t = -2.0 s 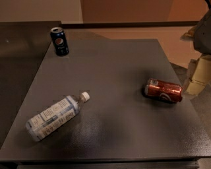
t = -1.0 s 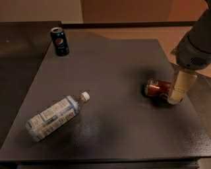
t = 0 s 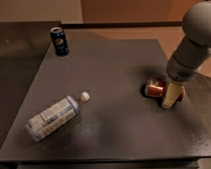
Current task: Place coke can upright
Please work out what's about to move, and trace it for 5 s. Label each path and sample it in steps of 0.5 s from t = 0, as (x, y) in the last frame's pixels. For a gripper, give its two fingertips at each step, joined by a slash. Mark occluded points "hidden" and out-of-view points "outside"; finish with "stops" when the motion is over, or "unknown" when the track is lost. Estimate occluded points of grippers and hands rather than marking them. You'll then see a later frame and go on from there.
red coke can: (165, 90) (162, 88) (158, 83) (154, 76) (147, 70) (144, 68) (141, 66) (136, 62) (133, 60) (131, 60) (130, 60)
robot gripper: (166, 106)/(166, 71) (163, 101)/(164, 75) (159, 95)/(160, 72) (156, 87)/(155, 65) (151, 81)/(148, 58) (149, 77)/(142, 56) (147, 73)/(136, 54) (144, 68)/(130, 52) (142, 64)/(125, 51) (140, 61)/(122, 52) (138, 58)/(121, 53)

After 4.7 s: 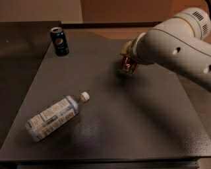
red coke can: (131, 60) (130, 60) (127, 57) (123, 56) (121, 55) (119, 56) (118, 56) (120, 55) (121, 55) (123, 57) (124, 59)
robot gripper: (139, 60)/(121, 53) (137, 58)/(120, 53) (134, 52)/(118, 51) (131, 50)/(113, 50) (129, 50)/(110, 50) (127, 50)/(109, 52) (127, 50)/(108, 53) (130, 49)/(110, 52) (132, 49)/(111, 53) (133, 51)/(112, 55) (134, 53)/(113, 57)

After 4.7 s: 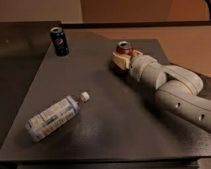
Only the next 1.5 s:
robot gripper: (134, 52)/(113, 56) (134, 54)/(112, 58) (137, 52)/(107, 61) (141, 50)/(102, 64)

